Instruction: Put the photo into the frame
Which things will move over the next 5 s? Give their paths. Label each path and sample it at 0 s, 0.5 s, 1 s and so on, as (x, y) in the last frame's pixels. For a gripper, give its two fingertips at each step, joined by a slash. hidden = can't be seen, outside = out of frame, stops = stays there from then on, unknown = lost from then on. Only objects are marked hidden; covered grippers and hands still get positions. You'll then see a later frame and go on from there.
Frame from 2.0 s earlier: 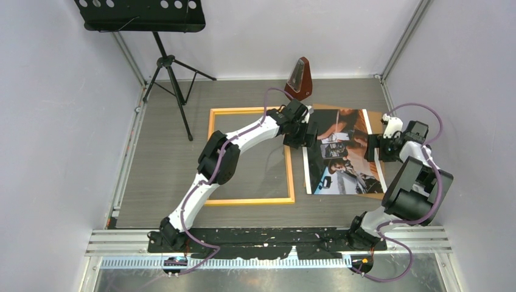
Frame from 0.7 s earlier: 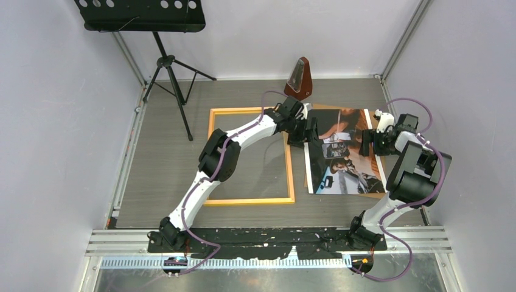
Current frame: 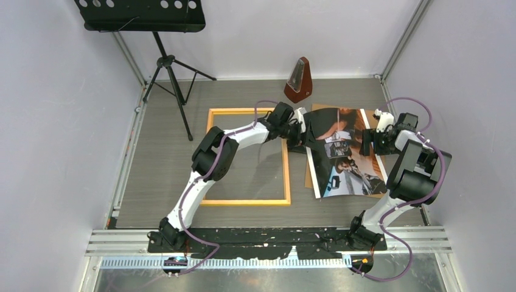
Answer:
printed photo: (345, 152) (345, 152) (344, 152) (342, 151) (339, 149) (338, 147) (338, 146) (338, 145) (339, 144) (341, 144) (335, 149)
robot's left gripper: (306, 153)/(319, 149) (298, 152)/(314, 149) (307, 158)/(322, 154) (310, 158)/(323, 152) (310, 156)/(321, 149) (306, 152)/(317, 147) (306, 151)/(317, 146) (310, 147)/(319, 140) (313, 144)/(320, 137) (316, 142)/(321, 135) (318, 145)/(323, 137)
robot's right gripper: (360, 153)/(377, 152) (360, 153)/(377, 151) (360, 153)/(377, 151) (360, 153)/(377, 151) (356, 153)/(372, 152) (352, 154)/(367, 152) stops

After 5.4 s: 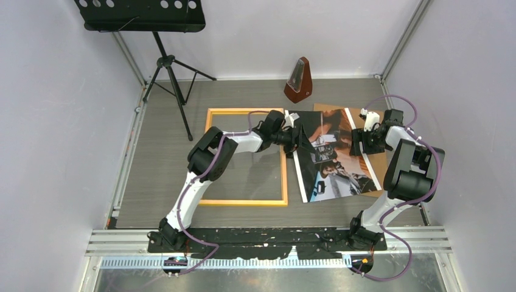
printed photo: (330, 153) (331, 152) (323, 136) (287, 114) (243, 125) (208, 136) (220, 142) (234, 147) (246, 153) (251, 156) (252, 158)
robot's left gripper: (307, 157)/(316, 151) (309, 155)/(310, 155) (305, 137)/(305, 137) (270, 119)/(270, 119) (226, 118)/(226, 118) (209, 111)/(210, 111) (237, 124)/(237, 124) (256, 133)/(257, 133) (274, 143)/(274, 143) (277, 147)/(282, 148) (272, 144)/(285, 149)
robot's right gripper: (350, 154)/(365, 152) (350, 154)/(364, 152) (348, 147)/(366, 144) (320, 125)/(339, 114) (282, 121)/(299, 106) (275, 120)/(291, 107) (256, 112)/(269, 109) (260, 118)/(273, 122) (271, 124)/(284, 130) (280, 134)/(288, 138) (284, 138)/(291, 141)

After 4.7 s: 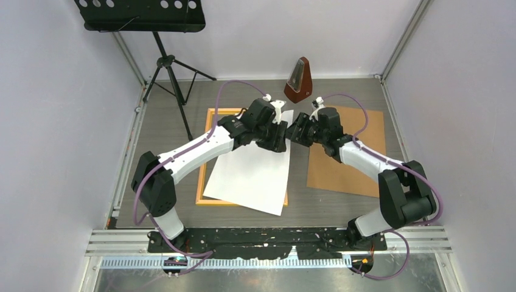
printed photo: (253, 158) (252, 157) (251, 155) (249, 152) (245, 154) stops
robot's left gripper: (276, 146)/(286, 149) (257, 140)/(271, 144) (233, 134)/(247, 136) (230, 132)/(244, 134) stops
robot's right gripper: (281, 135)/(289, 138) (284, 139)/(288, 141) (281, 131)/(281, 131) (278, 126)/(279, 126) (274, 130)/(274, 130) stops

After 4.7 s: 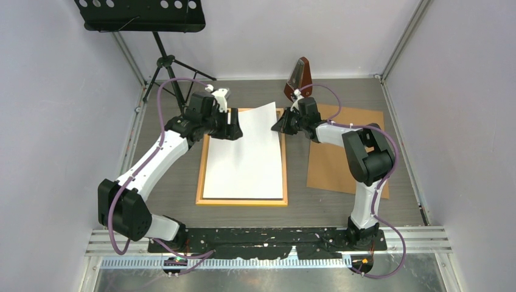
robot's left gripper: (227, 131)/(241, 134) (227, 131)/(241, 134) (227, 132)/(241, 134) (224, 131)/(243, 134) (222, 128)/(243, 132) (259, 127)/(279, 135) (291, 128)/(310, 137) (301, 138)/(319, 146) (307, 150)/(325, 154) (310, 153)/(327, 156) (311, 160)/(329, 161)
robot's right gripper: (272, 129)/(273, 129) (271, 130)/(273, 130) (268, 127)/(277, 129) (273, 121)/(290, 122) (310, 119)/(332, 115) (352, 136)/(377, 137) (369, 152)/(392, 157) (366, 157)/(388, 163) (372, 151)/(394, 156) (370, 152)/(390, 156) (368, 154)/(386, 155)

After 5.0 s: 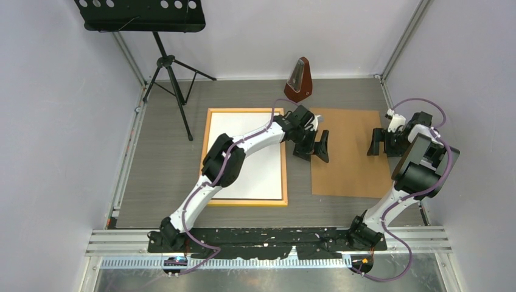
brown backing board: (349, 152) (348, 148) (343, 144) (339, 141) (329, 139) (319, 138) (313, 137) (307, 136) (301, 136) (291, 139) (288, 143)
robot's left gripper: (311, 161)/(329, 162) (308, 166)/(326, 166) (306, 168)/(324, 168) (301, 169)/(319, 170) (294, 168)/(312, 168) (282, 149)/(299, 148) (285, 120)/(302, 114) (284, 120)/(301, 111) (282, 116)/(298, 105) (279, 120)/(295, 109) (277, 126)/(282, 123)
robot's right gripper: (367, 154)/(385, 155) (367, 143)/(384, 142) (361, 132)/(378, 128) (348, 131)/(363, 124) (333, 135)/(345, 128) (319, 141)/(330, 134) (308, 140)/(319, 131) (300, 142)/(309, 133) (292, 141)/(301, 132) (288, 138)/(297, 127) (291, 136)/(302, 125)

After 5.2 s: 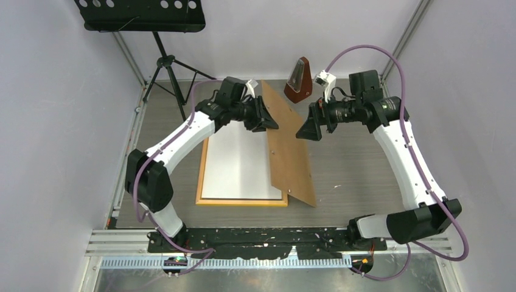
brown backing board: (289, 145) (286, 148) (261, 142) (237, 135) (234, 144) (235, 140) (239, 140) (241, 143) (242, 144) stops
robot's left gripper: (275, 129)/(278, 127) (269, 133)/(269, 133) (247, 121)/(247, 121) (213, 122)/(213, 122) (209, 130)/(209, 130) (210, 126)/(210, 126) (215, 127)/(215, 127) (217, 129)/(217, 129) (219, 130)/(219, 129) stops
robot's right gripper: (297, 135)/(308, 124) (309, 139)/(321, 130) (311, 143)/(324, 132) (312, 145)/(325, 135) stops

